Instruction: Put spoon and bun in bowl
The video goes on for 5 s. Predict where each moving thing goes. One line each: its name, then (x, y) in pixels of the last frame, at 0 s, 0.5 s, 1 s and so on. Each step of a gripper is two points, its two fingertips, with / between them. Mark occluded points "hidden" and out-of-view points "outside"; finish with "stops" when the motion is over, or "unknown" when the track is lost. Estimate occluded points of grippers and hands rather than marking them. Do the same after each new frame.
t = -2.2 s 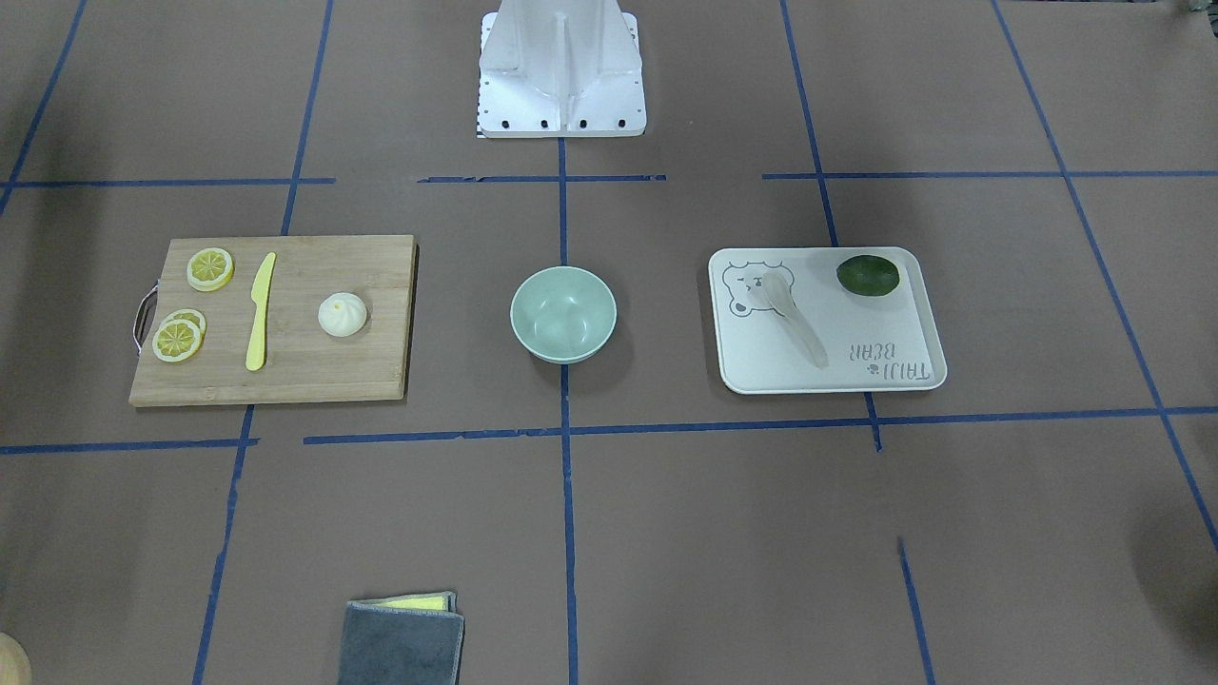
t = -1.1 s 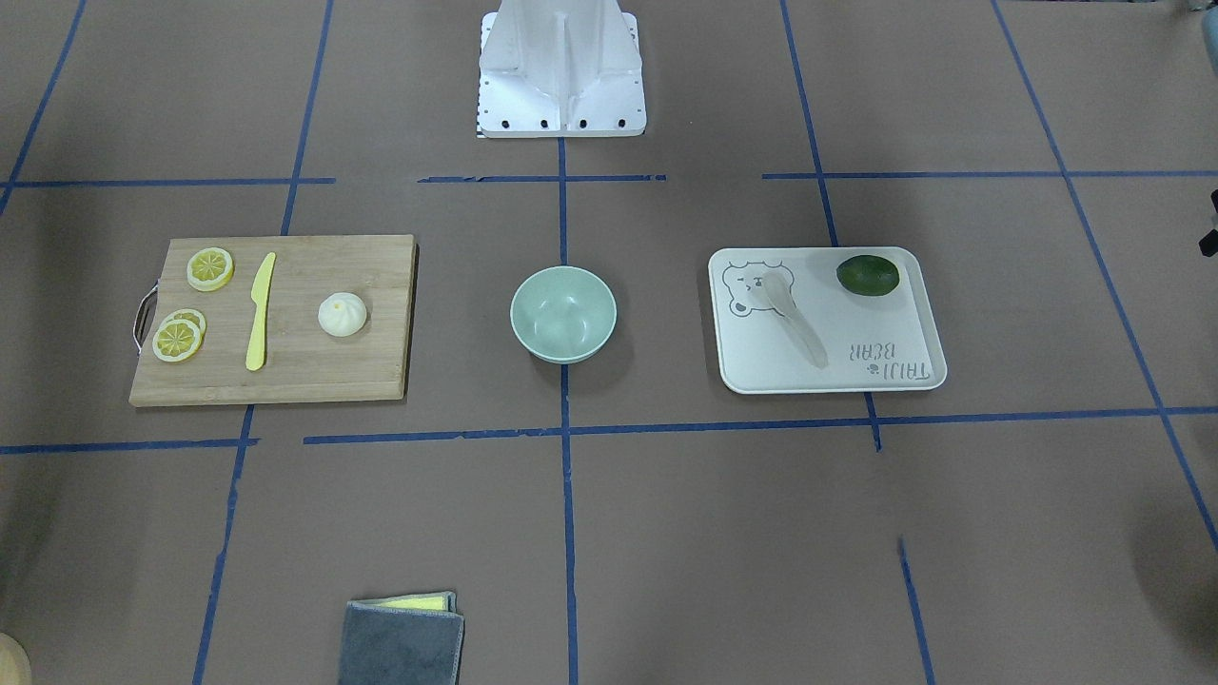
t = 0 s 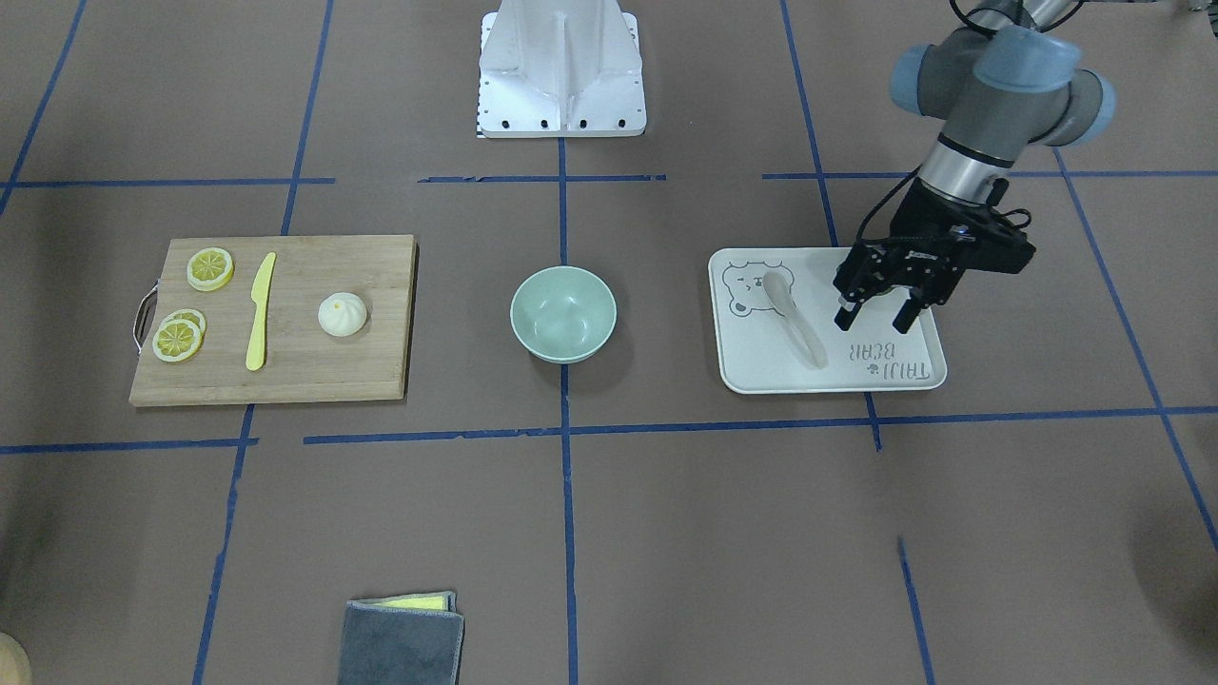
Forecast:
white spoon: (792, 314) (792, 314) (792, 314) (792, 315) (793, 317) (748, 315) (694, 311) (646, 310) (607, 313) (593, 327) (586, 333)
robot's left gripper: (903, 333)/(845, 327) (853, 314)/(808, 325) (841, 328)/(799, 338) (818, 332)/(779, 339) (808, 334)/(794, 337) (792, 326)/(781, 328) (715, 320)/(704, 322) (656, 313)/(646, 317) (619, 315)/(610, 320) (608, 323)/(598, 329) (613, 317)/(585, 332)

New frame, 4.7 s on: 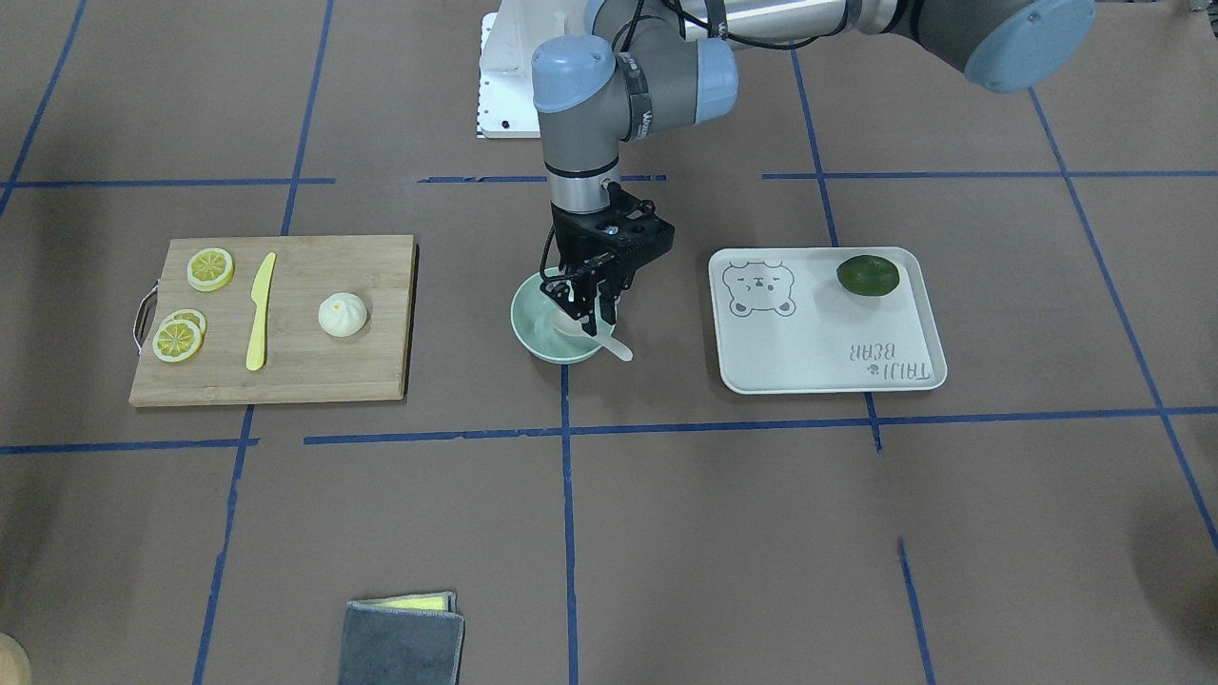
round white bun: (343, 314) (343, 314) (343, 314) (343, 314) (343, 314) (343, 314) (343, 314) (344, 318) (345, 323) (376, 322) (451, 315)
robot's left gripper: (606, 324)/(594, 331) (638, 294)/(582, 314) (741, 278)/(665, 280) (900, 287)/(812, 274) (1148, 332)/(1045, 311) outside outside outside stops
robot's right gripper: outside outside outside (151, 286)/(67, 301) (288, 281)/(209, 291) (343, 280)/(266, 287) (373, 283)/(304, 287) (374, 301)/(315, 305) (364, 312)/(326, 315) (369, 318)/(359, 319) (461, 298)/(451, 298)

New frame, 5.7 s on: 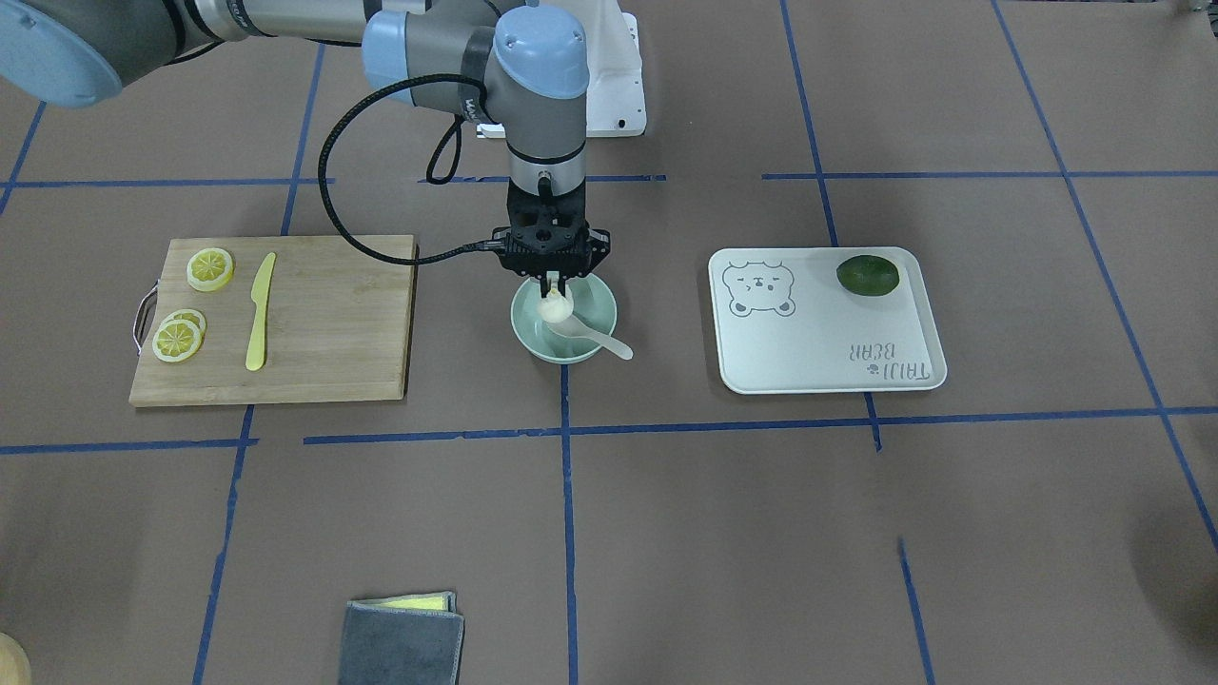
robot's right gripper: (557, 298)/(546, 297) (588, 301)/(526, 300) (587, 303)/(515, 302) (477, 343)/(395, 349) (135, 386)/(32, 412) outside outside outside outside stops

